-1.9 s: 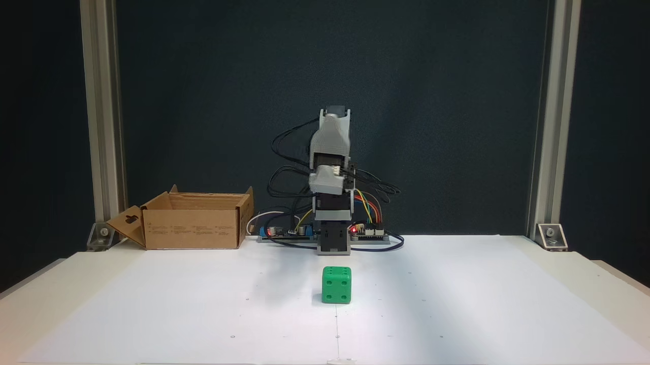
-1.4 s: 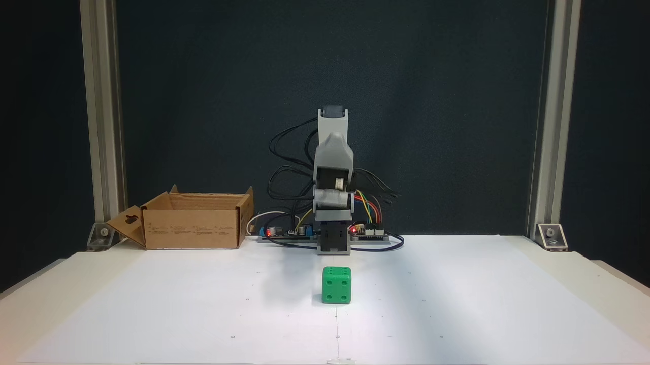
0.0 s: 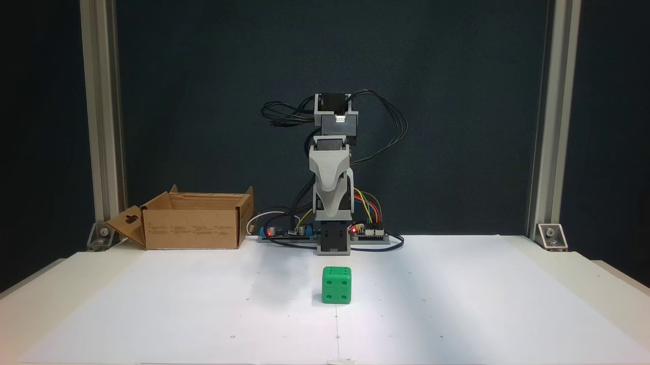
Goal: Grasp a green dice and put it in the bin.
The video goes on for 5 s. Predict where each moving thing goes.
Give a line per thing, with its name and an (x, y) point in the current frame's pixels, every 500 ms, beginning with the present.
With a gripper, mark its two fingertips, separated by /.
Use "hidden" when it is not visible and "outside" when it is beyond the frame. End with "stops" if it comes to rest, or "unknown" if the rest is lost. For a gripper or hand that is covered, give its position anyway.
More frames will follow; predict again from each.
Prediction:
grey robot gripper: (328, 189)/(331, 214) (327, 195)/(331, 216) (327, 199)/(332, 215) (328, 204)/(332, 214) (327, 205)/(332, 213) (326, 205)/(332, 212) (324, 209)/(331, 214) (321, 225)/(330, 223) (320, 238)/(331, 233) (324, 244)/(334, 239) (325, 254)/(334, 248)

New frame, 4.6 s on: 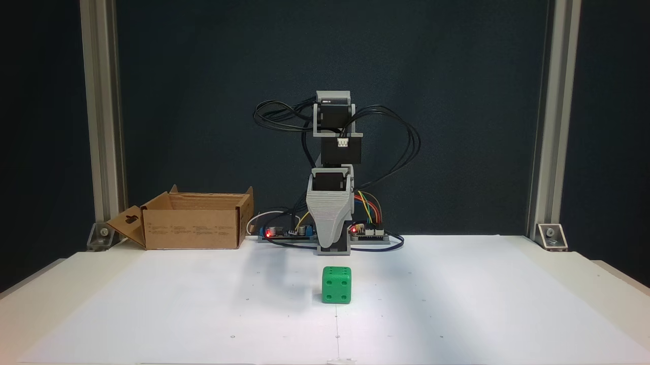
green dice: (336, 285) (336, 285) (336, 285) (336, 285) (336, 285) (336, 285) (336, 285) (336, 285) (333, 267) (315, 194) (281, 177)
grey robot gripper: (325, 245)/(334, 240) (325, 257)/(334, 250) (326, 271)/(334, 262) (328, 281)/(335, 270) (331, 290)/(336, 278) (332, 298)/(336, 284) (332, 303)/(336, 288) (333, 303)/(336, 288) (328, 285)/(333, 271) (305, 210)/(317, 205) (264, 189)/(289, 187)

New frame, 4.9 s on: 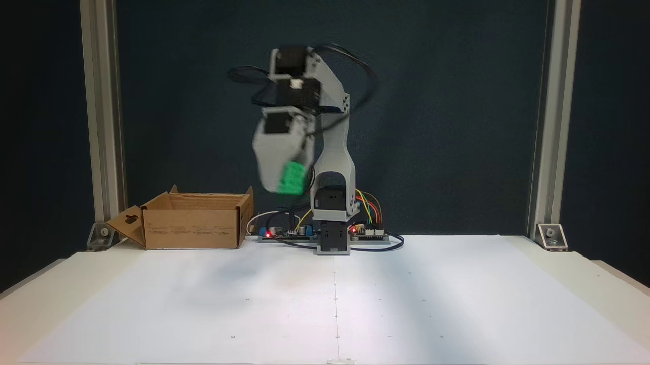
green dice: (287, 177) (256, 175) (224, 172) hidden hidden hidden hidden hidden hidden hidden hidden
grey robot gripper: (270, 190)/(295, 188) (240, 185)/(266, 185) (209, 179)/(237, 182) (195, 177)/(225, 182) (191, 177)/(225, 184) (187, 177)/(225, 185) (171, 154)/(213, 169) (188, 110)/(224, 142) (273, 79)/(289, 126) (316, 143)/(321, 172) (324, 225)/(326, 240)

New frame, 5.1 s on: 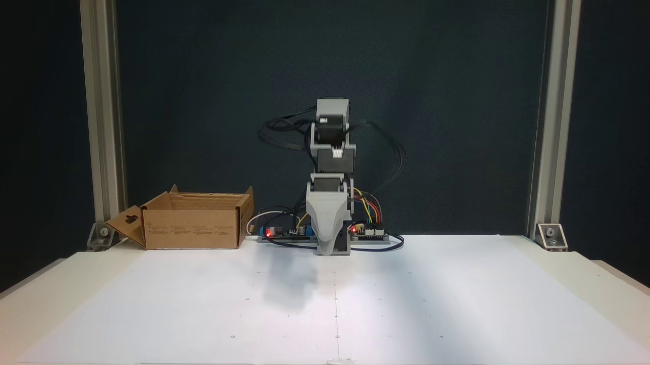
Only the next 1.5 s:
grey robot gripper: (325, 241)/(326, 254) (326, 229)/(327, 256) (328, 218)/(328, 258) (329, 206)/(329, 260)

